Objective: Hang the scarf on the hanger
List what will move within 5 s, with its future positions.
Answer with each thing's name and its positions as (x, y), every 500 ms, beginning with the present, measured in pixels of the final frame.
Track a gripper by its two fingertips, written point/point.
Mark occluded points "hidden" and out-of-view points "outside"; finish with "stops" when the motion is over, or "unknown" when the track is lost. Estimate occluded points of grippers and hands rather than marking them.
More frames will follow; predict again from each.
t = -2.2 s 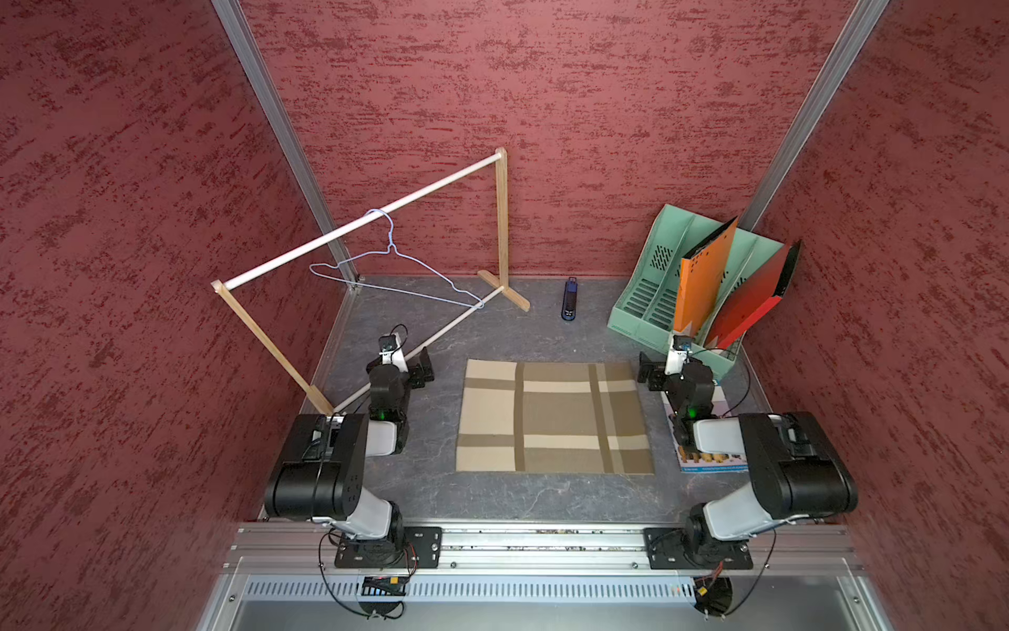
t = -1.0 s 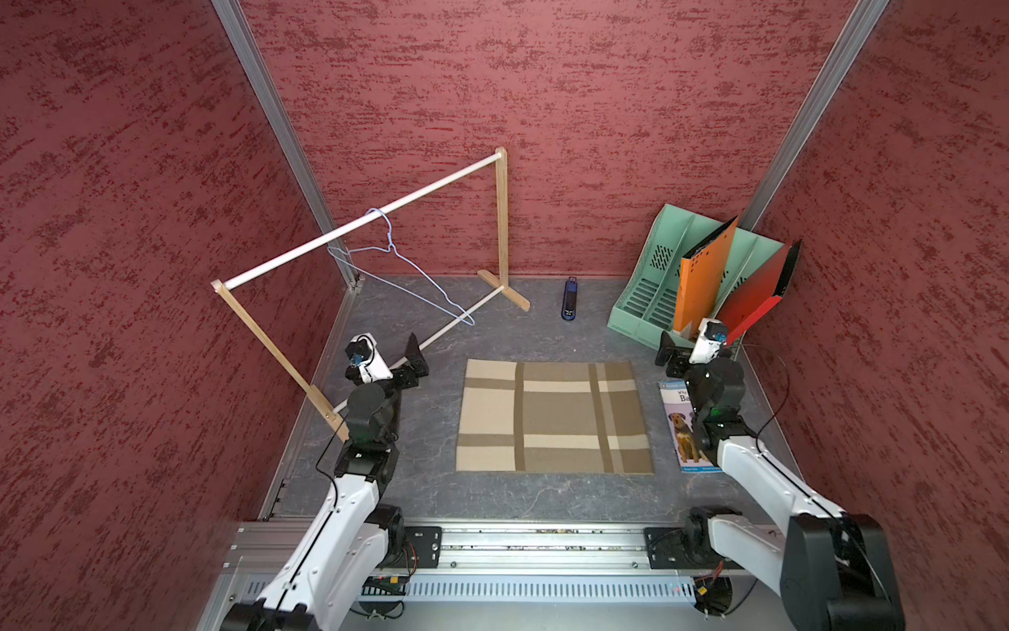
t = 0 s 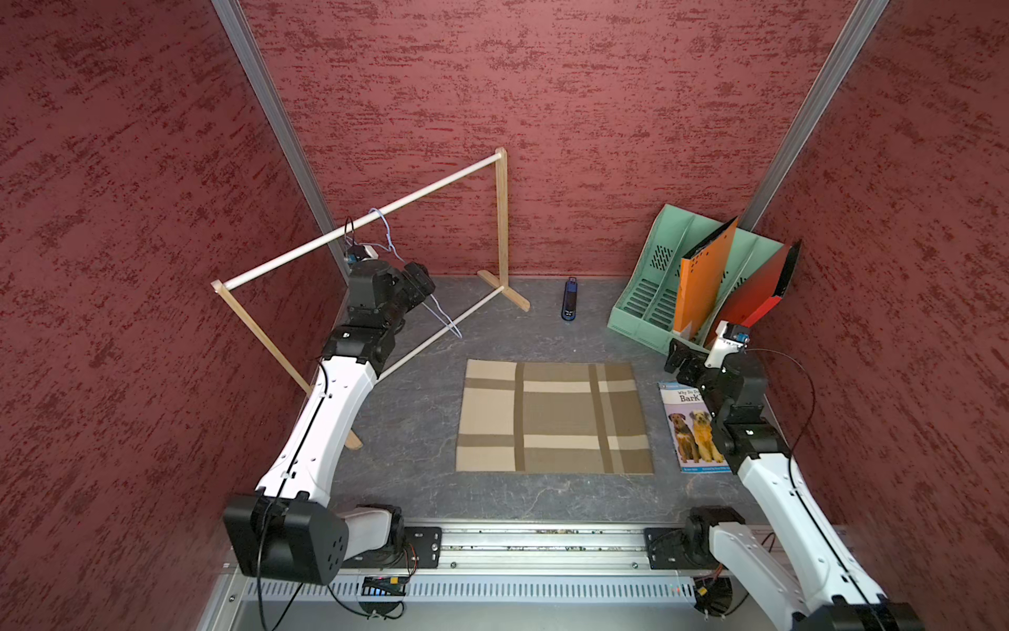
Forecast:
light blue wire hanger: (404, 274) (409, 274) (419, 272) (434, 275) (474, 319) (518, 368) (546, 398) (551, 405) stops
robot's left gripper: (394, 289)/(424, 267) (411, 268)/(418, 263) (420, 257)/(421, 256) (439, 260)/(440, 260) (473, 298)/(475, 298) (529, 359)/(530, 359) (553, 382)/(554, 381) (555, 391)/(556, 391) (557, 393)/(558, 392) (551, 399)/(552, 399) (549, 401)/(550, 401)
robot's right gripper: (672, 341)/(712, 353) (671, 342)/(711, 353) (670, 344)/(710, 356) (665, 347)/(704, 357) (652, 357)/(688, 367) (634, 398)/(664, 414) (627, 406)/(654, 425) (626, 406)/(651, 423) (623, 410)/(644, 424) stops

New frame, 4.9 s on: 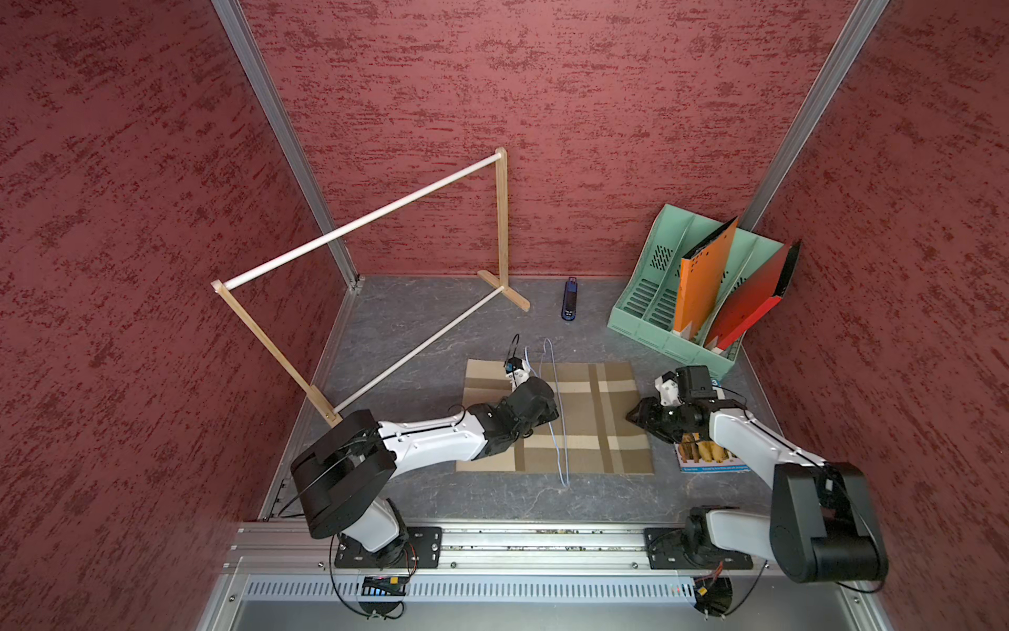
brown plaid scarf: (555, 416) (555, 416) (553, 416) (541, 414) (529, 414) (520, 415) stops
robot's right gripper: (626, 417)/(642, 427) (623, 419)/(637, 428) (620, 406)/(621, 407) (593, 388)/(593, 389) (554, 399)/(555, 401) (529, 413)/(531, 415) (540, 407)/(549, 415) (558, 402)/(568, 408) (558, 426)/(565, 430) (547, 431)/(552, 434) (542, 433)/(543, 433)

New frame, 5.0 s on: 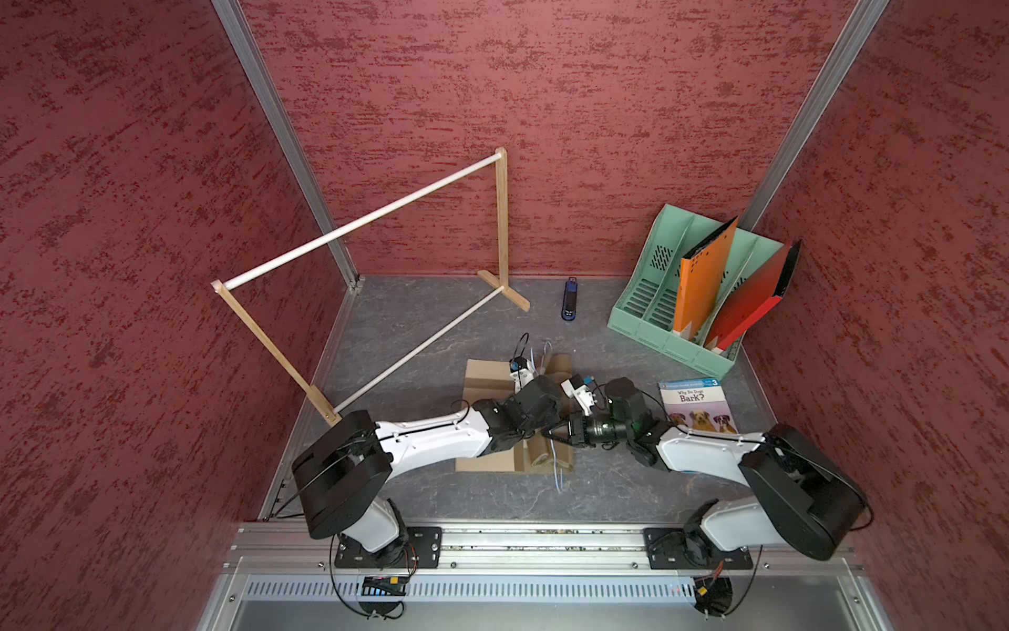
robot's left gripper: (549, 404)/(551, 403) (537, 409)/(551, 406) (501, 407)/(519, 401) (501, 401)/(523, 393) (527, 394)/(547, 391) (531, 394)/(533, 393) (516, 390)/(517, 390) (500, 392)/(501, 392) (491, 388)/(492, 388) (477, 388)/(478, 388) (469, 392)/(471, 391)
robot's right gripper: (542, 433)/(543, 433) (541, 429)/(542, 429) (543, 427)/(544, 427) (545, 425)/(546, 426) (547, 425)/(548, 426) (550, 425)/(552, 425) (563, 428)/(565, 428) (568, 441)/(570, 441) (562, 435)/(563, 436) stops

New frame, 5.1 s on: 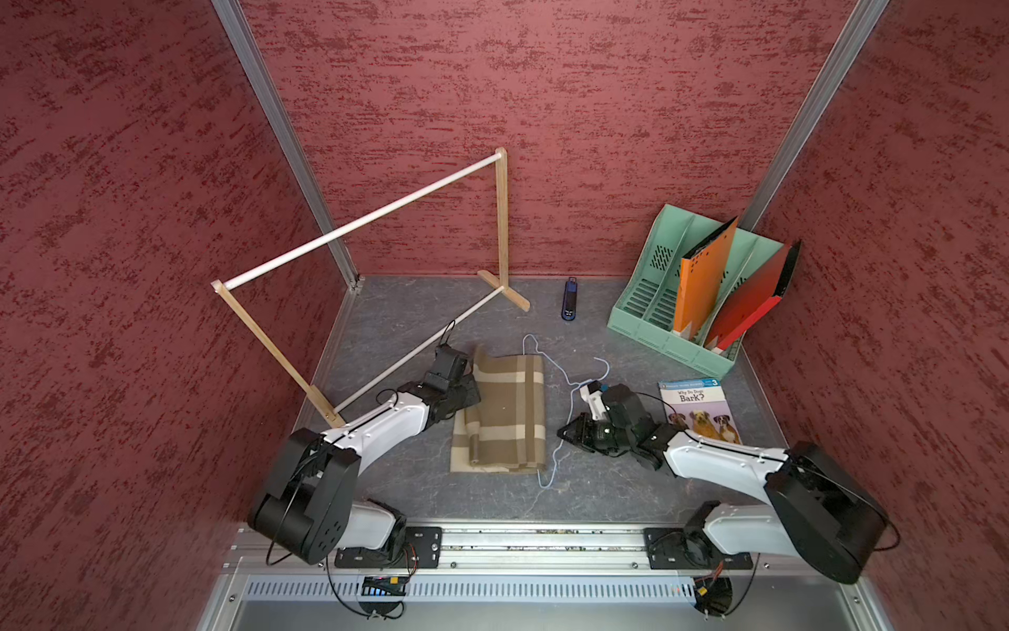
light blue wire hanger: (561, 401) (561, 399) (556, 384) (551, 368) (544, 344) (524, 310) (495, 289) (475, 286) (455, 283) (442, 281) (440, 281)
brown plaid scarf: (498, 410) (498, 413) (506, 409) (516, 404) (523, 385) (520, 354) (498, 333) (481, 327) (463, 321) (452, 318) (451, 320)
robot's left gripper: (469, 391)/(470, 391) (454, 394)/(469, 390) (463, 356)/(486, 348) (454, 360)/(478, 352) (450, 365)/(475, 356) (430, 364)/(461, 355) (416, 367)/(455, 355) (406, 371)/(446, 359) (415, 342)/(446, 330) (438, 276)/(453, 267) (452, 271)/(459, 267)
robot's right gripper: (557, 434)/(559, 435) (557, 433)/(558, 434) (555, 417)/(557, 417) (567, 400)/(569, 399) (564, 382)/(566, 381) (551, 340)/(553, 339) (516, 317)/(517, 315) (476, 290)/(478, 289) (468, 295)/(470, 294) (465, 299)/(467, 298) (457, 302)/(459, 301)

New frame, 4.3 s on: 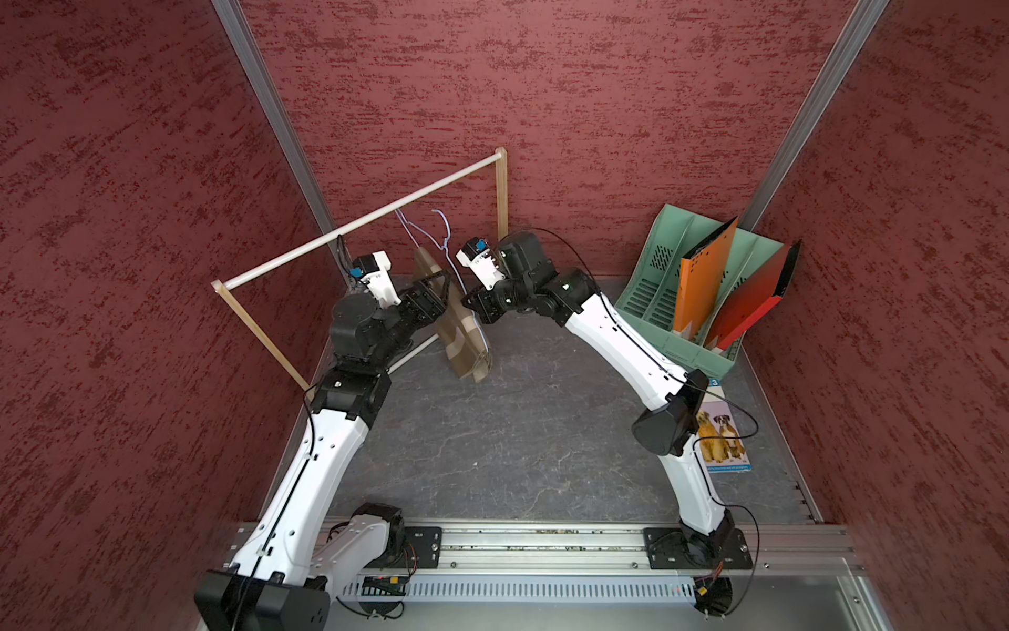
light blue wire hanger: (443, 281) (441, 281) (439, 281) (436, 281) (431, 280) (426, 279) (420, 278) (415, 278) (411, 278) stops
brown plaid scarf: (452, 317) (451, 319) (450, 322) (449, 325) (452, 330) (454, 330) (448, 327) (441, 323) (433, 321) (424, 319) (424, 319)
robot's left gripper: (429, 283)/(449, 272) (447, 272)/(458, 266) (454, 269)/(456, 268) (450, 264)/(451, 264) (439, 253)/(440, 252) (439, 253)/(440, 251) (429, 247)/(429, 246) (426, 265)/(428, 257) (422, 285)/(432, 262) (405, 336)/(429, 320) (346, 383)/(386, 357)
robot's right gripper: (465, 300)/(467, 299) (461, 300)/(463, 299) (456, 305)/(458, 304) (455, 305)/(467, 293) (472, 316)/(491, 297) (476, 317)/(496, 297) (481, 317)/(500, 298) (485, 317)/(505, 298) (505, 309)/(529, 289) (594, 305)/(629, 291) (656, 347)/(698, 352)

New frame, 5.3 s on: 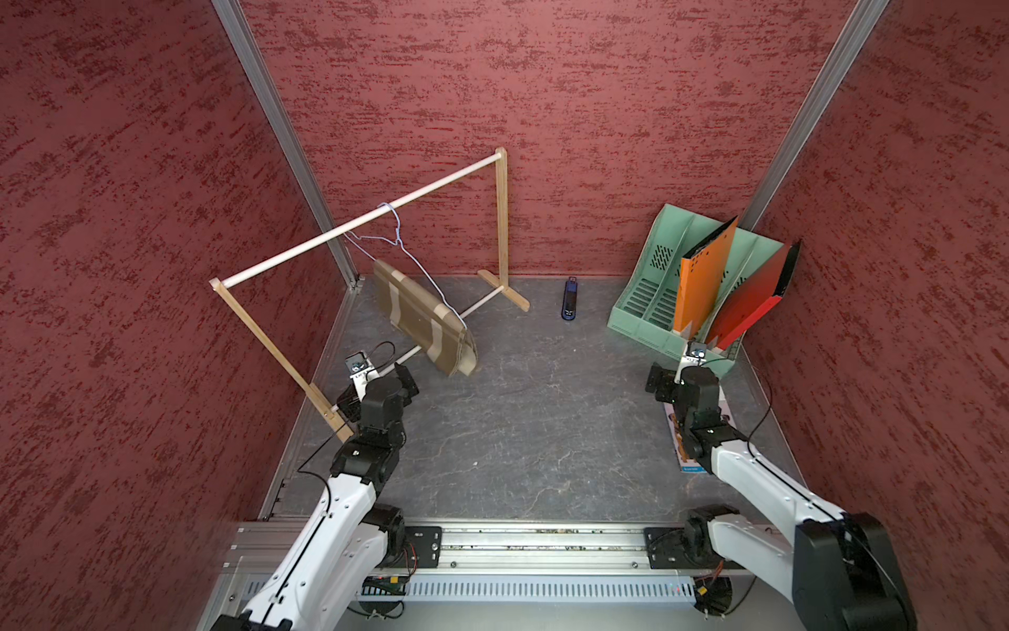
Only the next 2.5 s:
robot's left gripper: (354, 385)/(396, 366) (366, 375)/(408, 363) (383, 366)/(422, 361) (390, 353)/(428, 351) stops
robot's right gripper: (656, 365)/(696, 373) (644, 356)/(683, 359) stops

